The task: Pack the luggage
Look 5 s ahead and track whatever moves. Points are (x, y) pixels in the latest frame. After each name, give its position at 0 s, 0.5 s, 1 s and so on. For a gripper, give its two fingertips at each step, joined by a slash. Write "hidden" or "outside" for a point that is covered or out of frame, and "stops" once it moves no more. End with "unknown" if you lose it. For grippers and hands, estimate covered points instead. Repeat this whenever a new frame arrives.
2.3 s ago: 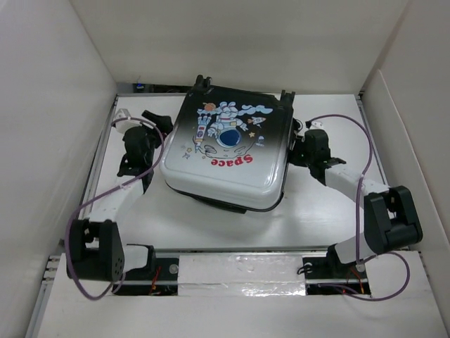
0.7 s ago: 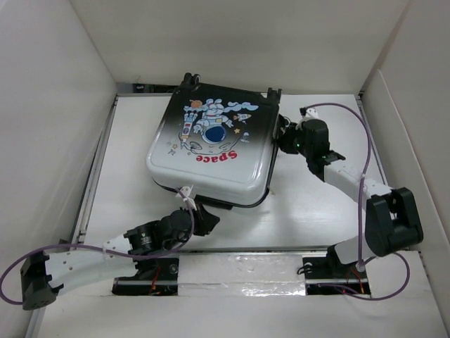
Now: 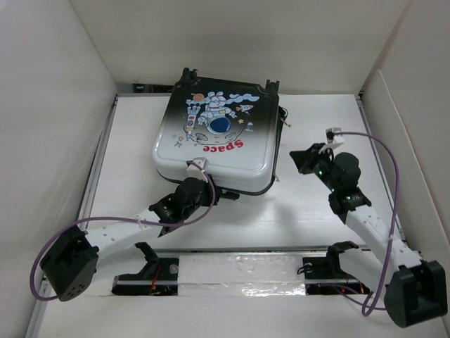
black and silver space-themed suitcase: (219, 135) (219, 134) (219, 134) (218, 134) (216, 134) (214, 134) (214, 134) (221, 130) (230, 124) (228, 125) (226, 125)
robot's left gripper: (218, 188)/(219, 188) (216, 188)/(221, 188) (213, 202)/(222, 200) (215, 197)/(224, 194) (215, 195)/(223, 192) (215, 196)/(222, 193) (215, 196)/(222, 193) (217, 192)/(225, 190) (229, 183)/(237, 182) (218, 179)/(233, 179) (157, 119)/(166, 110)
robot's right gripper: (290, 152)/(290, 152) (282, 175)/(282, 175) (274, 178)/(280, 175) (270, 174)/(277, 171) (271, 174)/(278, 171) (267, 184)/(278, 180) (265, 182)/(271, 180) (266, 186)/(268, 185) (260, 198)/(262, 197) (244, 197)/(246, 197) (244, 198)/(246, 197)

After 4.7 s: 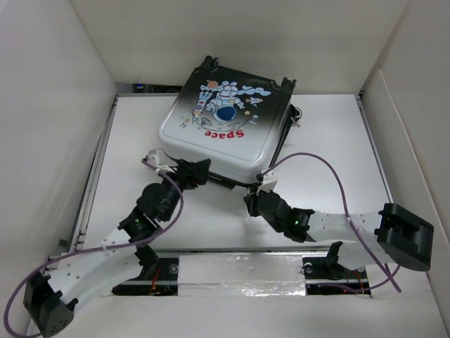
black and silver space-themed suitcase: (226, 125) (226, 125) (233, 127) (244, 130) (252, 131) (257, 135) (258, 139) (255, 139) (250, 137) (250, 139) (265, 142)
robot's left gripper: (193, 161)/(207, 159) (145, 97)/(154, 86) (159, 131)/(166, 121) (168, 144)/(175, 134) (185, 161)/(194, 152) (196, 161)/(207, 155) (172, 106)/(183, 96) (187, 118)/(198, 110) (185, 127)/(194, 120) (192, 145)/(204, 139) (220, 163)/(237, 161)
robot's right gripper: (244, 197)/(246, 197) (245, 199)/(247, 198) (247, 200)/(249, 199) (243, 195)/(246, 194) (236, 195)/(238, 193) (219, 228)/(234, 211) (263, 187)/(263, 187) (326, 165)/(329, 167) (304, 156)/(308, 157) (301, 138)/(310, 139) (319, 109)/(339, 115)

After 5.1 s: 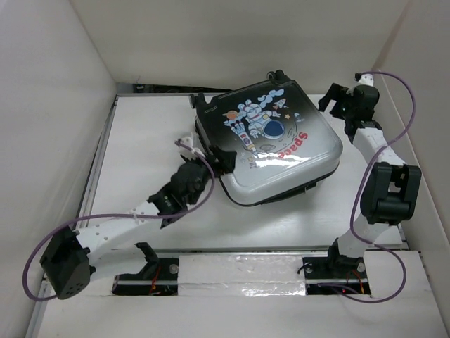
black and silver space-themed suitcase: (268, 143) (267, 143) (267, 143) (267, 144) (267, 147) (267, 149) (267, 150) (271, 149) stops
robot's left gripper: (215, 153)/(232, 150) (186, 91)/(199, 80) (195, 107)/(206, 94) (203, 100)/(205, 95) (201, 102)/(204, 95) (199, 104)/(202, 98) (201, 114)/(202, 107) (205, 106)/(205, 99) (205, 109)/(204, 102) (203, 117)/(203, 110) (198, 117)/(199, 105)
robot's right gripper: (318, 101)/(338, 107) (318, 114)/(319, 114) (306, 125)/(316, 126) (301, 132)/(312, 132) (296, 135)/(317, 135) (295, 129)/(316, 129) (291, 122)/(312, 122) (295, 129)/(316, 129) (296, 142)/(317, 142) (296, 140)/(318, 141) (297, 138)/(318, 139)

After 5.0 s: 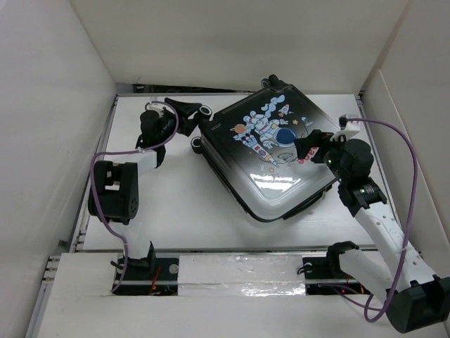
black and silver space-themed suitcase: (274, 150) (274, 150) (274, 150) (272, 147) (266, 140) (259, 134) (252, 130) stops
robot's left gripper: (198, 117)/(199, 105) (174, 92)/(175, 92) (208, 171)/(208, 171) (237, 209)/(237, 209) (251, 208)/(251, 208) (256, 203)/(256, 203) (256, 201)/(256, 201) (256, 199)/(256, 199) (255, 199)/(255, 199) (256, 195)/(256, 195) (257, 194)/(257, 194)
robot's right gripper: (297, 138)/(318, 139) (331, 133)/(334, 134) (363, 163)/(363, 164) (346, 178)/(348, 182) (329, 163)/(332, 166) (311, 143)/(314, 145) (317, 158)/(320, 159) (309, 151)/(313, 151) (307, 150)/(311, 150) (305, 150)/(309, 151) (305, 150)/(305, 150)

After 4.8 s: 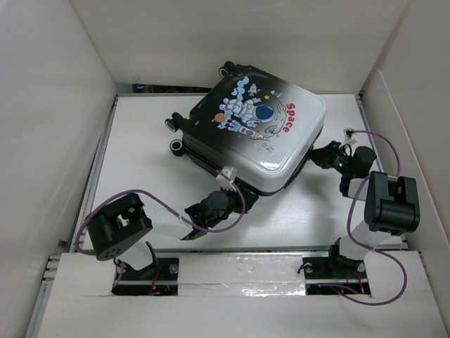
black and silver space-themed suitcase: (252, 130) (252, 130) (253, 123) (255, 121) (257, 127) (257, 127) (257, 127) (259, 127) stops
robot's left gripper: (256, 195)/(256, 195) (261, 195)/(261, 195) (265, 190)/(265, 190) (264, 187)/(269, 188) (217, 176)/(231, 175) (173, 129)/(184, 115) (180, 113)/(188, 98) (181, 95)/(181, 94) (182, 107)/(182, 106) (187, 113)/(195, 100) (191, 102)/(193, 95)
robot's right gripper: (306, 150)/(307, 151) (300, 158)/(300, 158) (279, 186)/(279, 186) (268, 193)/(268, 193) (258, 199)/(258, 199) (258, 200)/(258, 200) (257, 200)/(257, 200) (258, 201)/(258, 201) (264, 199)/(264, 199) stops

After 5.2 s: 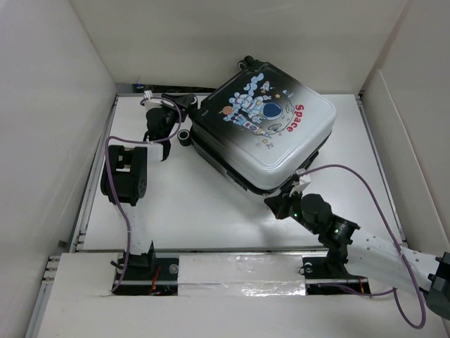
black and silver space-themed suitcase: (262, 127) (248, 129) (229, 124) (235, 127) (249, 134) (255, 132) (263, 132) (266, 131) stops
robot's left gripper: (190, 103)/(192, 96) (169, 132)/(170, 125) (161, 137)/(163, 131) (165, 135)/(168, 130) (182, 149)/(185, 145) (198, 159)/(201, 156) (209, 162)/(212, 160) (219, 171)/(228, 169) (205, 175)/(205, 175) (250, 203)/(253, 204) (248, 184)/(252, 185)
robot's right gripper: (265, 199)/(265, 199) (272, 196)/(272, 196) (253, 190)/(253, 190) (251, 197)/(251, 197) (270, 200)/(270, 200) (294, 187)/(294, 187) (297, 183)/(297, 183) (269, 184)/(283, 180) (288, 183)/(288, 183) (299, 183)/(313, 186) (312, 169)/(322, 171)

